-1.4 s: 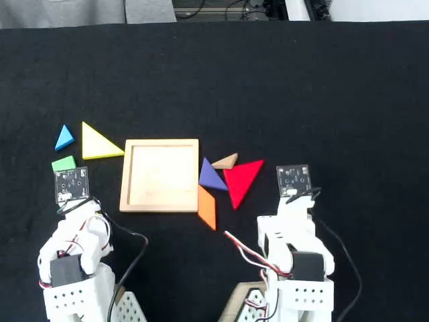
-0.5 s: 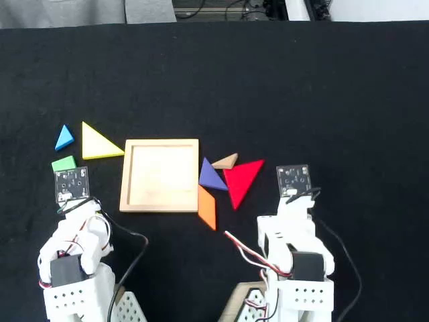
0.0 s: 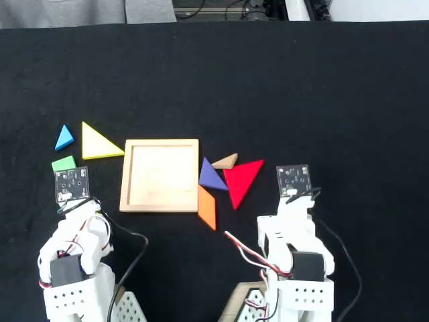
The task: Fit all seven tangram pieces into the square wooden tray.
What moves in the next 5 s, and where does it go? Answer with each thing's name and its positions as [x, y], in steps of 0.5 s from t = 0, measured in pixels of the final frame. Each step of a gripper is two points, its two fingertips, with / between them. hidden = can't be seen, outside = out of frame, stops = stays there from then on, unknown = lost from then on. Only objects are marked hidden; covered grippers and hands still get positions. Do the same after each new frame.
left gripper: [82, 205]/[88, 207] [82, 205]/[88, 207] [82, 205]/[88, 207] [82, 205]/[88, 207] [82, 205]/[89, 207] [85, 205]/[92, 207] [85, 205]/[92, 207] [80, 184]/[88, 183] stops
right gripper: [279, 201]/[286, 201] [279, 201]/[286, 201] [279, 201]/[286, 201] [279, 201]/[286, 201] [279, 201]/[286, 201] [279, 201]/[286, 201] [279, 201]/[286, 201] [274, 156]/[281, 156] [256, 139]/[262, 138] [247, 138]/[253, 137] [240, 141]/[247, 140]

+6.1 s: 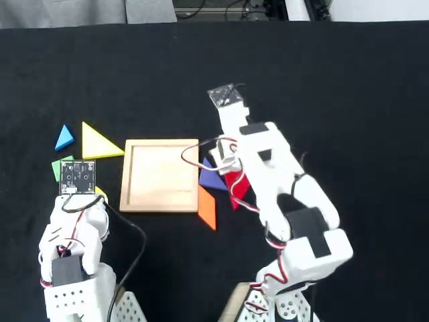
red large triangle: [241, 180] [242, 180] [242, 180] [256, 187] [272, 198] [276, 202] stops
right gripper: [235, 161]/[241, 159] [232, 164]/[238, 162] [230, 167]/[236, 164] [248, 171]/[254, 169] [277, 179]/[283, 177] [285, 188]/[293, 183] [280, 198]/[293, 185] [275, 208]/[293, 188] [272, 212]/[292, 188] [272, 212]/[292, 186] [272, 209]/[289, 186]

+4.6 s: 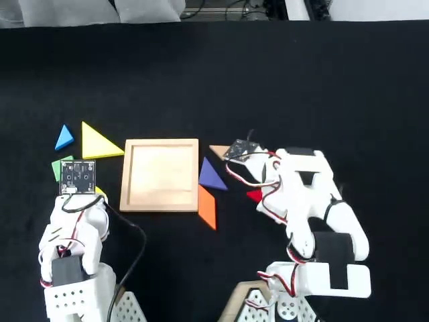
red large triangle: [276, 201] [276, 199] [274, 199] [260, 192] [246, 184] [205, 171] [174, 169] [160, 183] [159, 188] [162, 187] [162, 189]
left gripper: [83, 184]/[90, 184] [83, 184]/[90, 184] [83, 184]/[90, 184] [83, 184]/[90, 184] [83, 184]/[90, 184] [75, 186]/[82, 185] [70, 187]/[77, 186] stops
right gripper: [271, 212]/[292, 186] [272, 209]/[288, 186] [271, 209]/[287, 186] [258, 201]/[272, 177] [244, 193]/[258, 169] [204, 182]/[214, 155] [174, 180]/[180, 152] [160, 193]/[162, 166] [158, 197]/[162, 172] [159, 198]/[164, 168] [167, 176]/[172, 166]

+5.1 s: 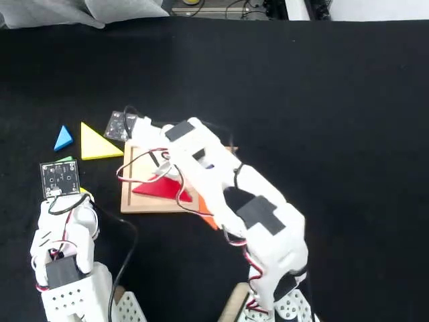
red large triangle: [162, 189] [162, 189] [162, 193] [160, 195] [160, 195] [160, 196] stops
right gripper: [169, 171]/[174, 166] [168, 170]/[174, 165] [163, 178]/[168, 172] [164, 179]/[170, 173] [166, 167]/[171, 162] [162, 176]/[168, 170] [173, 172]/[179, 167] [193, 159]/[199, 155] [201, 154]/[209, 149] [192, 158]/[202, 152] [191, 159]/[199, 154]

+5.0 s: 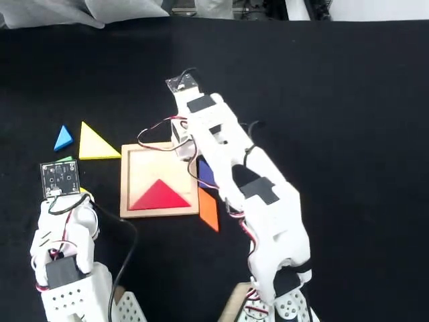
red large triangle: [160, 199] [175, 195] stops
square wooden tray: [159, 180] [173, 177] [177, 178] stops
purple medium triangle: [209, 177] [221, 174] [225, 176] stops
orange parallelogram: [208, 209] [223, 207] stops
left gripper: [70, 187]/[77, 186] [70, 187]/[77, 186] [69, 187]/[78, 184] [69, 186]/[85, 181] [68, 186]/[92, 178] [72, 180]/[100, 178] [82, 169]/[113, 172] [82, 127]/[109, 132] [80, 114]/[101, 119] [84, 119]/[106, 125] [78, 131]/[99, 137]
right gripper: [191, 159]/[199, 154] [203, 154]/[211, 150] [206, 158]/[214, 154] [214, 155]/[223, 151] [225, 149]/[233, 146] [257, 163]/[266, 162] [257, 170]/[266, 168] stops

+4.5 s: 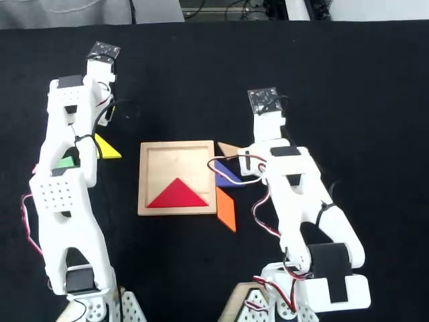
yellow large triangle: [95, 146] [95, 154] [95, 162] [97, 173] [101, 187] [103, 196] stops
green square: [64, 168] [63, 171] [61, 173] [58, 177] [54, 183] [52, 186] hidden hidden hidden hidden hidden
left gripper: [84, 119]/[106, 125] [78, 131]/[99, 137] [73, 142]/[93, 148] [71, 157]/[90, 163] [70, 173]/[89, 181] [73, 184]/[93, 194] [80, 188]/[104, 202] [86, 189]/[112, 206] [90, 187]/[116, 205] [92, 186]/[120, 204] [94, 187]/[122, 207]

